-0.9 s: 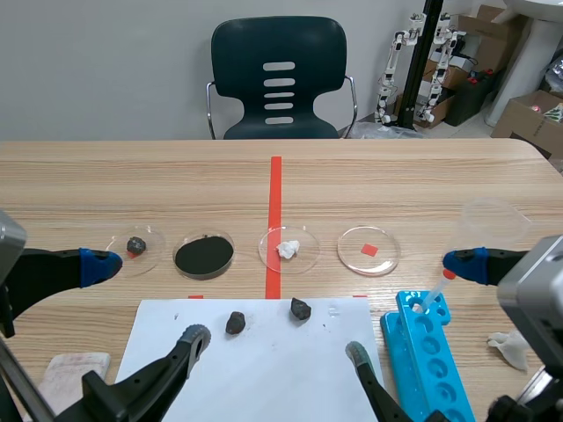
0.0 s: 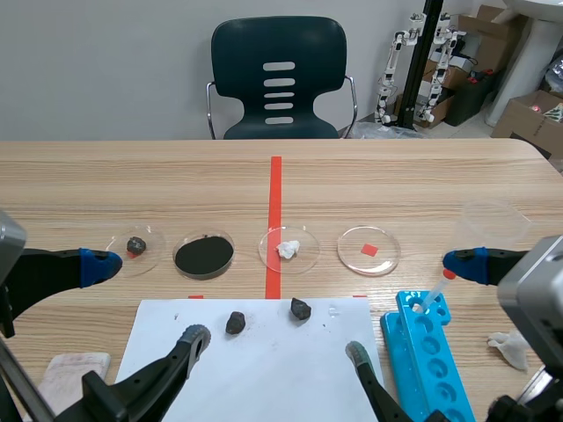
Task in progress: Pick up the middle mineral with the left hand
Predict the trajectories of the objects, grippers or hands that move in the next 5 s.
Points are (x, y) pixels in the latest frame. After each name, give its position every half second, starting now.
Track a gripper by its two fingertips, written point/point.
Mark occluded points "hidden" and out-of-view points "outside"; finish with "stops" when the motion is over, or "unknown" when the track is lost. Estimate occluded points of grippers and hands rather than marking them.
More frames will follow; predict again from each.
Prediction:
robot's left gripper: (124, 272)/(198, 327) (140, 312)/(207, 368) (159, 287)/(237, 298) (182, 298)/(252, 294) (198, 306)/(266, 303) (193, 316)/(258, 316) (200, 311)/(254, 314) (210, 314)/(254, 317) (216, 323)/(245, 325) (225, 322)/(236, 323) (209, 280)/(220, 281)

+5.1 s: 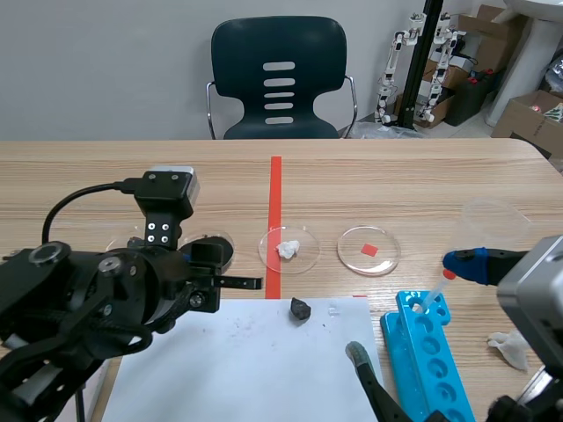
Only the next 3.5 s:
dark gray mineral rock: hidden (158, 252) (134, 255) (137, 268) (137, 272) (136, 275) stops
robot's left gripper: (205, 271)/(217, 271) (161, 255)/(173, 256) (140, 262)/(152, 269) (140, 266)/(152, 273) (140, 269)/(152, 277) (140, 274)/(152, 281) stops

